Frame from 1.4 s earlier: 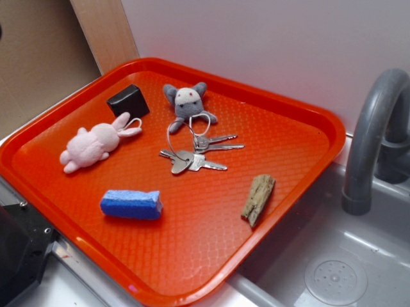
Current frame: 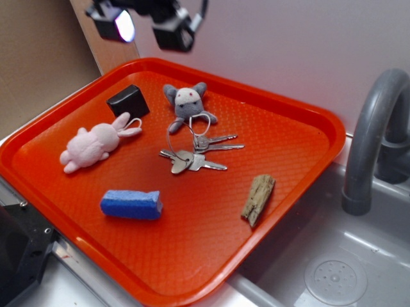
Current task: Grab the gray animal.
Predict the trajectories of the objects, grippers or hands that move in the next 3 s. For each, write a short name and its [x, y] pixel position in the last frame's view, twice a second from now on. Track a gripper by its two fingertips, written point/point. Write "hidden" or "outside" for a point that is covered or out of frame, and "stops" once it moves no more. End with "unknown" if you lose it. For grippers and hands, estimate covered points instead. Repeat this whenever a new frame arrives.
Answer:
gray plush animal: [188, 105] [188, 105] [193, 102] [196, 97] [171, 86] [137, 45] [95, 2]
robot's right gripper: [128, 39]/[174, 45] [151, 86]/[195, 97] [166, 106]/[207, 112] [186, 108]/[209, 110] [168, 92]/[185, 96] [136, 55]/[149, 60] outside

